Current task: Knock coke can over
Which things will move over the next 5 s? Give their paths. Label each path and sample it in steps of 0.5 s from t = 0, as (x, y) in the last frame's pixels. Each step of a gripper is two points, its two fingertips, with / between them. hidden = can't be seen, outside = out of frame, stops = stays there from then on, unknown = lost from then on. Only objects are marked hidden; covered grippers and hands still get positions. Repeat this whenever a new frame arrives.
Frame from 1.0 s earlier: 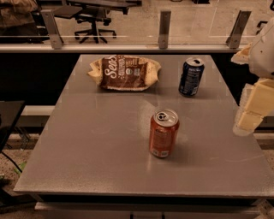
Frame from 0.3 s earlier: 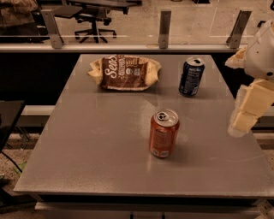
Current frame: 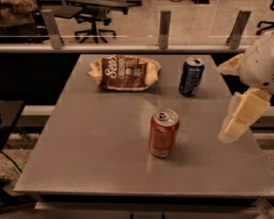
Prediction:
red coke can: (164, 133) (164, 133) (164, 133) (164, 133) (163, 132) (162, 130) (163, 123) (161, 117) (160, 115) (157, 115) (154, 117)
robot gripper: (223, 139)/(218, 69) (201, 151)/(199, 79) (184, 157)/(183, 85) (171, 157)/(170, 91) (164, 150)/(164, 99) (156, 142)/(157, 106) (154, 131)/(156, 103) (153, 126)/(154, 98) (153, 125)/(154, 98) (150, 127)/(152, 99) (147, 130)/(149, 102)

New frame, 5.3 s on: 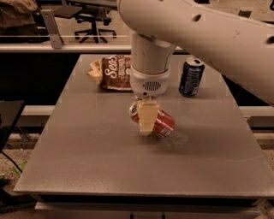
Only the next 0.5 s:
red coke can: (152, 118) (145, 116)
robot gripper: (146, 132)/(148, 104) (146, 141)/(147, 95)

